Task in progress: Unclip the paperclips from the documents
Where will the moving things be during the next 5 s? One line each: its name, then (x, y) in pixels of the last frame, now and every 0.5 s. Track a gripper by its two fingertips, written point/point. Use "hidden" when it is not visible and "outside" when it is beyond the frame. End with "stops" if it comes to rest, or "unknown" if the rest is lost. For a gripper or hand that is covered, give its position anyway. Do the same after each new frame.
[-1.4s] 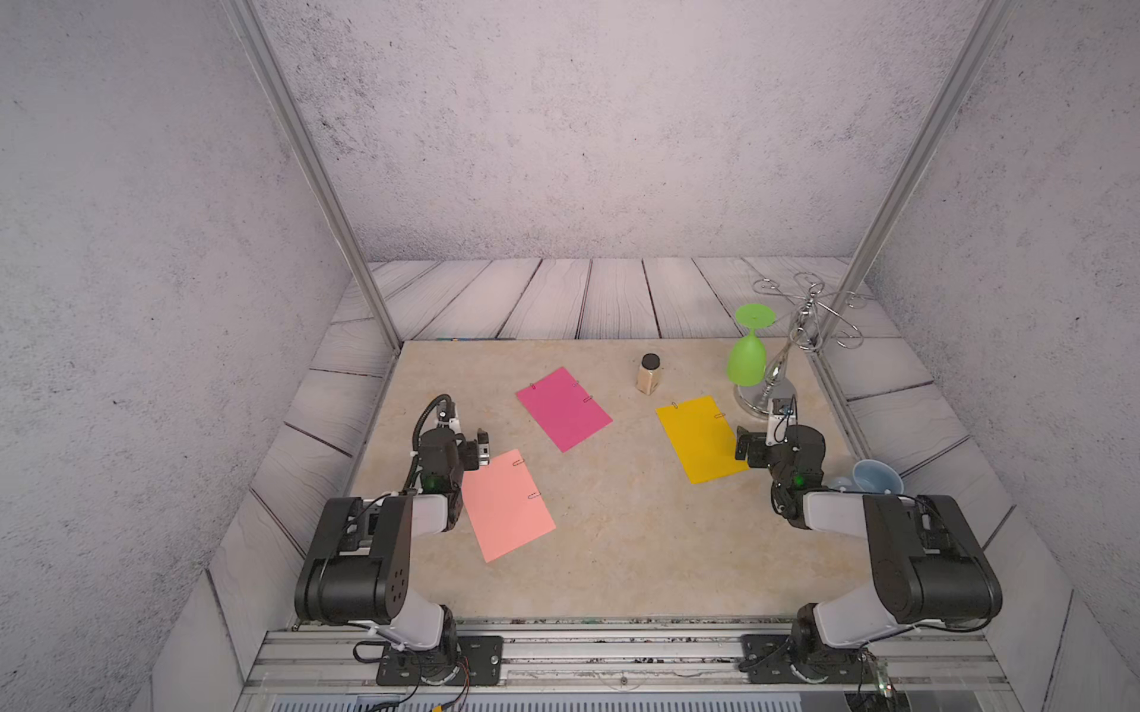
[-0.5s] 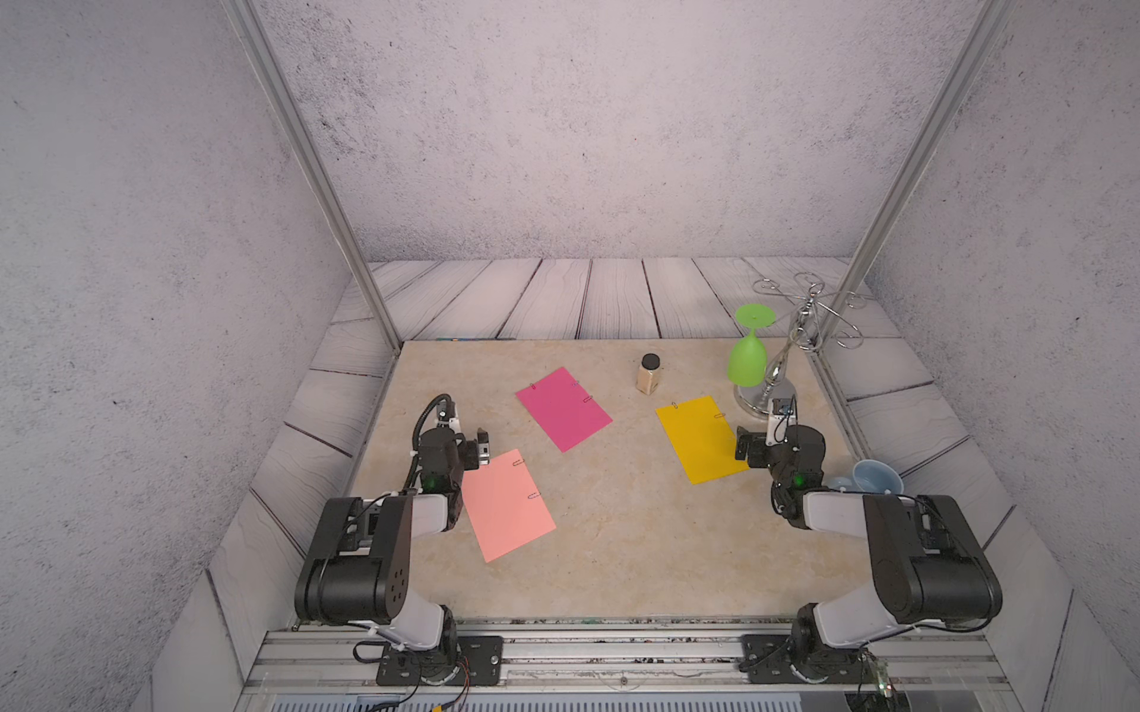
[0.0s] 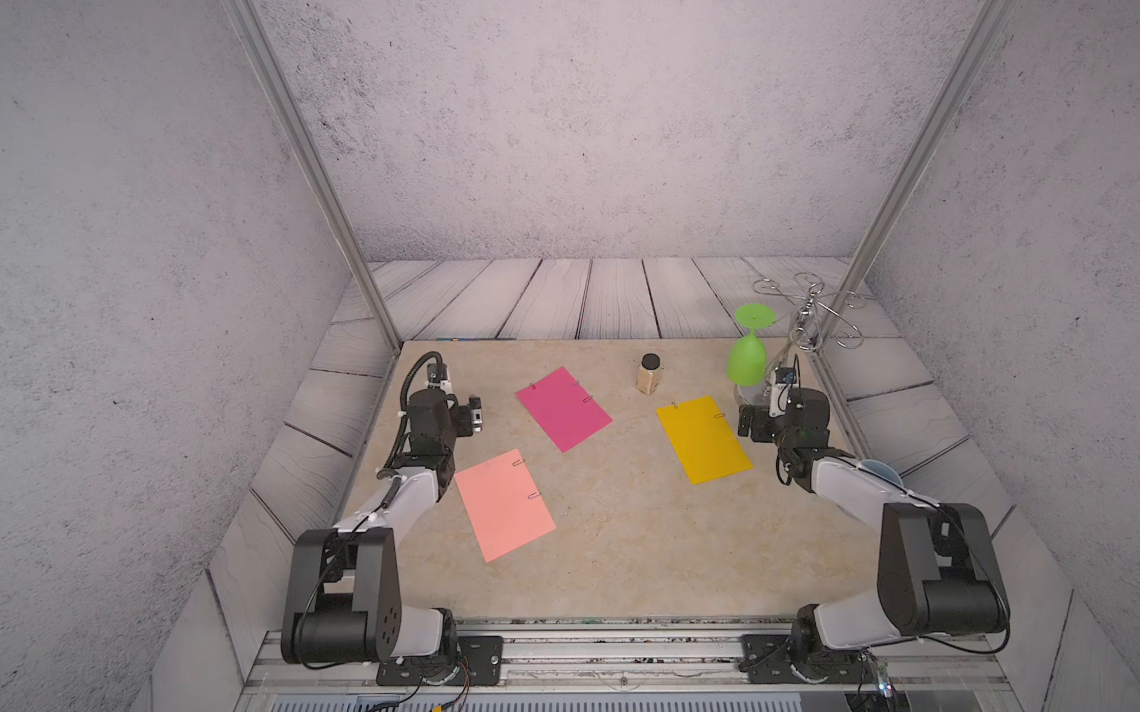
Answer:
yellow paper document: (702, 440) (702, 440) (702, 440) (702, 440) (703, 443) (691, 464) (679, 480) (679, 481) (673, 485) (646, 506) (629, 520)
green paperclip: (675, 406) (675, 406) (675, 406) (675, 406) (676, 408) (664, 425) (654, 438) (654, 438) (648, 442) (623, 460) (608, 472)
robot's left gripper: (429, 402)/(471, 399) (468, 423)/(509, 420) (508, 441)/(545, 438) (522, 446)/(556, 441) (526, 447)/(559, 441) (525, 452)/(558, 446) (529, 459)/(563, 453) (538, 463)/(573, 458) (538, 462)/(573, 457) (535, 466)/(570, 461) (538, 482)/(572, 478)
robot's right gripper: (743, 409)/(787, 411) (716, 442)/(757, 445) (712, 445)/(736, 447) (706, 447)/(727, 448) (699, 466)/(720, 466) (688, 493)/(709, 490) (667, 489)/(697, 486) (666, 462)/(696, 459) (658, 479)/(686, 479) (626, 506)/(655, 506) (614, 507)/(645, 507)

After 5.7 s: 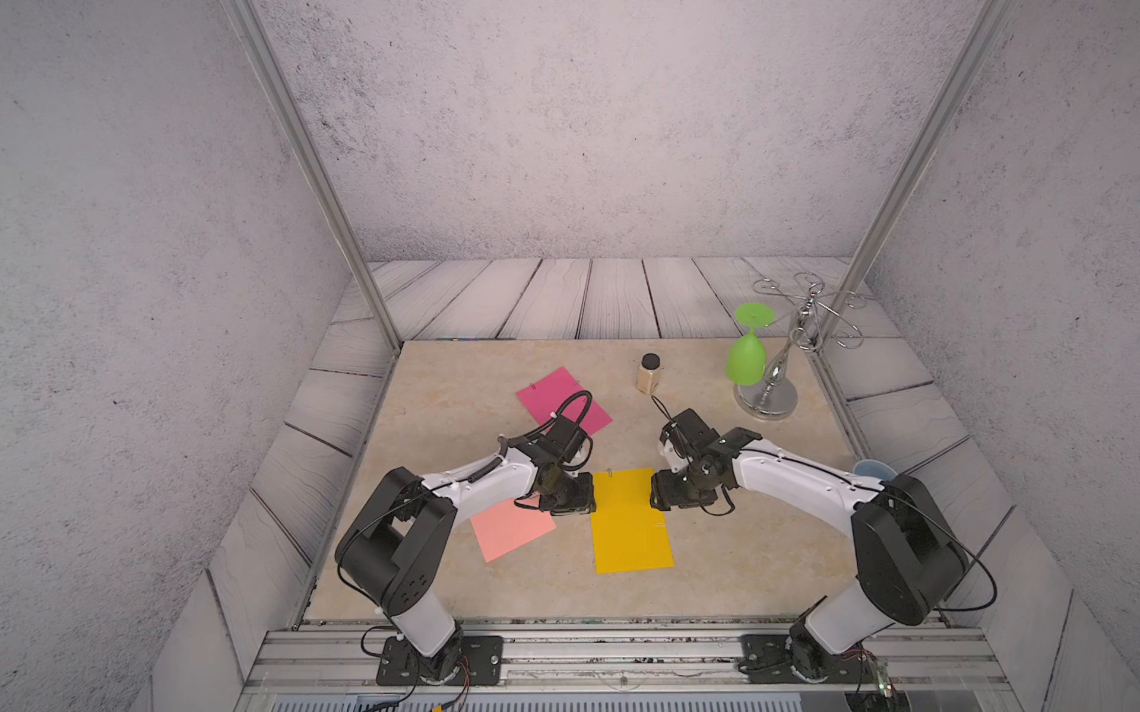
robot's left gripper: (580, 511)/(596, 509) (585, 516)/(596, 514) (591, 513)/(598, 512) (592, 513)/(597, 512) (592, 513)/(597, 512) (594, 512)/(599, 512) (598, 512)/(601, 511) (602, 510)/(605, 509) (593, 512)/(596, 511) (601, 510)/(604, 510) (603, 511)/(606, 511)
robot's right gripper: (652, 504)/(678, 501) (653, 509)/(672, 509) (653, 516)/(669, 517) (652, 513)/(665, 514) (652, 512)/(665, 513) (644, 511)/(661, 512) (632, 506)/(657, 510) (629, 504)/(656, 509) (633, 505)/(661, 510) (624, 502)/(654, 507) (618, 506)/(643, 509)

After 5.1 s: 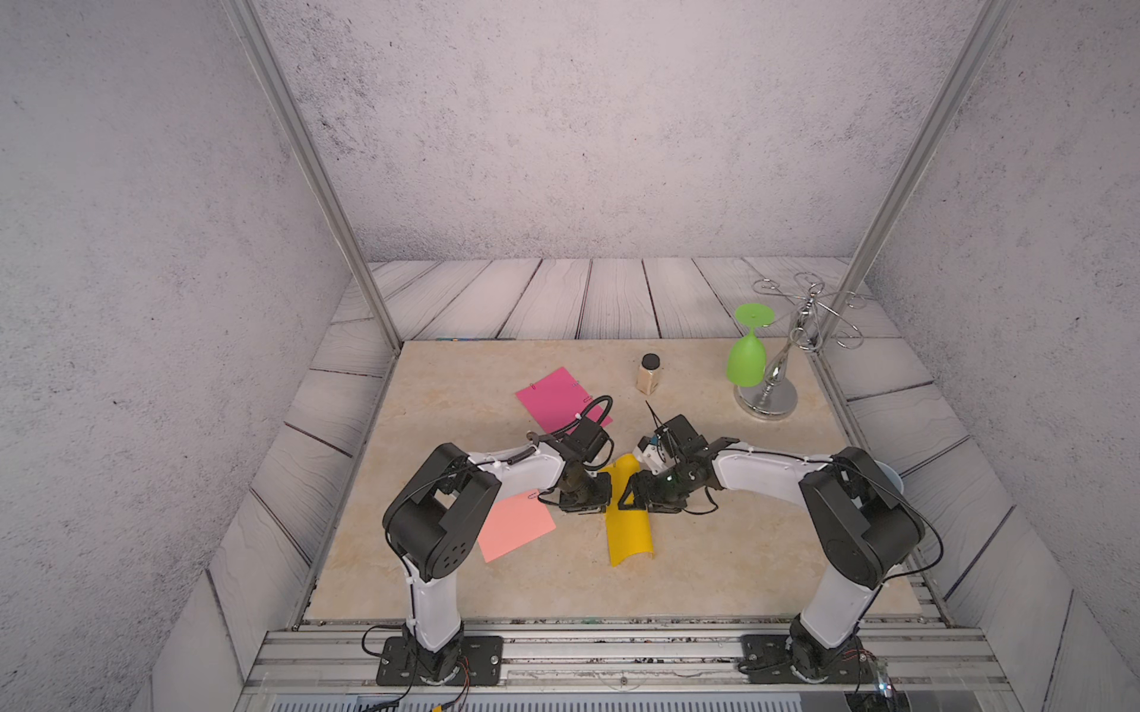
yellow paper document: (629, 507) (633, 506) (639, 490) (644, 468) (638, 470) (630, 471) (625, 479) (622, 483) (619, 487) (604, 486) (590, 485)
green paperclip: (616, 461) (616, 458) (623, 439) (631, 415) (626, 415) (622, 416) (625, 422) (617, 425) (613, 427) (608, 433) (605, 439)
robot's left gripper: (603, 511)/(606, 511) (599, 507)/(608, 506) (587, 477)/(607, 474) (595, 457)/(612, 453) (607, 447)/(621, 443) (616, 439)/(627, 435) (622, 438)/(628, 436) (623, 439)/(626, 438) (623, 441)/(623, 440) (617, 442)/(618, 442) (604, 456)/(605, 456)
robot's right gripper: (620, 506)/(642, 509) (624, 506)/(636, 508) (637, 484)/(648, 486) (642, 468)/(651, 471) (636, 465)/(644, 469) (629, 472)/(636, 476) (625, 481)/(632, 484) (620, 485)/(627, 487) (618, 484)/(629, 486) (623, 486)/(648, 483) (642, 476)/(666, 458)

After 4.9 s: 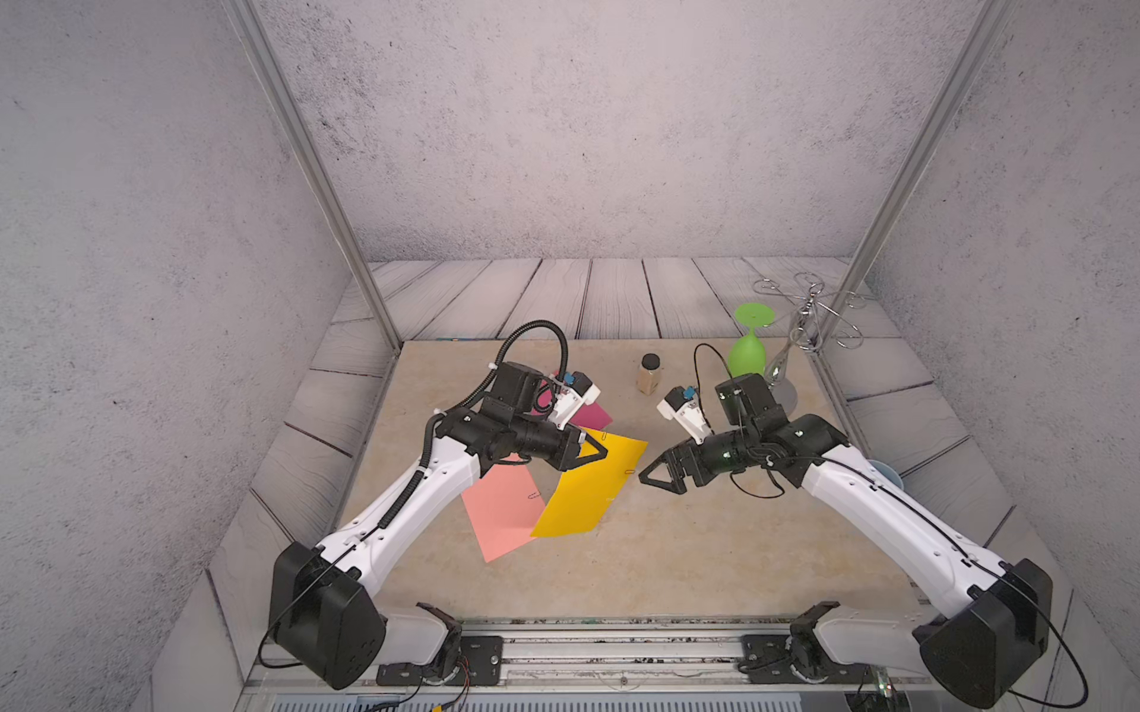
green paperclip: (604, 438) (610, 445) (617, 452) stops
dark paperclip: (631, 472) (635, 483) (639, 494) (641, 497) (639, 497) (639, 499) stops
robot's left gripper: (605, 453)/(606, 453) (608, 467)/(608, 468) (617, 472)/(618, 473) (619, 474)/(620, 475) stops
robot's right gripper: (641, 478)/(666, 463) (636, 471)/(649, 448) (620, 460)/(623, 449) stops

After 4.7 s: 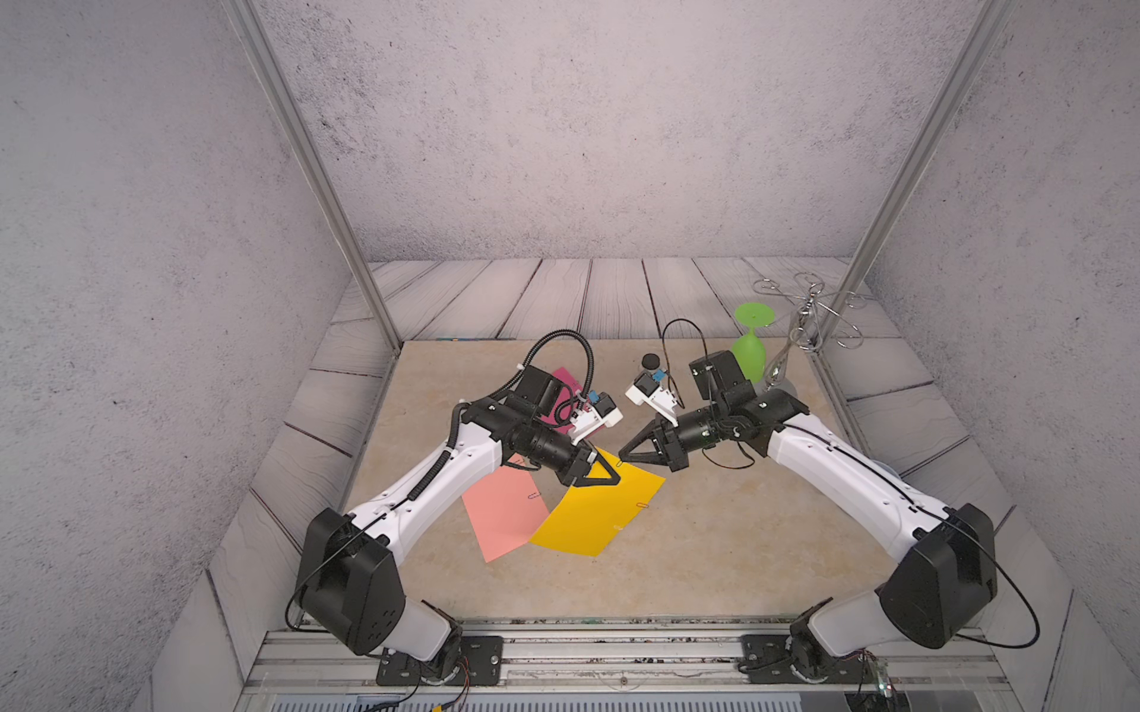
yellow paper document: (598, 502) (597, 504) (594, 500) (594, 489) (595, 478) (597, 476) (598, 470) (605, 465) (612, 463) stops
green paperclip: (620, 456) (622, 456) (668, 440) (705, 448) (732, 464) (732, 478) stops
dark paperclip: (639, 506) (639, 509) (637, 502) (635, 486) (635, 470) (635, 467) (636, 460) (643, 454) (653, 454) stops
robot's left gripper: (618, 481)/(619, 481) (617, 484)/(618, 485) (615, 482)/(616, 482) (615, 461)/(616, 462) (614, 452)/(614, 453) (614, 448)/(615, 448) (610, 440)/(611, 440) (616, 435)/(617, 436) (624, 436)/(625, 436) stops
robot's right gripper: (621, 456)/(621, 456) (622, 454)/(623, 454) (661, 440)/(662, 440) (724, 445)/(724, 445) (735, 460)/(736, 461) (737, 473)/(738, 474) (728, 470)/(752, 484) (682, 447)/(705, 443) (654, 451)/(662, 434) (646, 441)/(646, 440) (647, 439)/(648, 439)

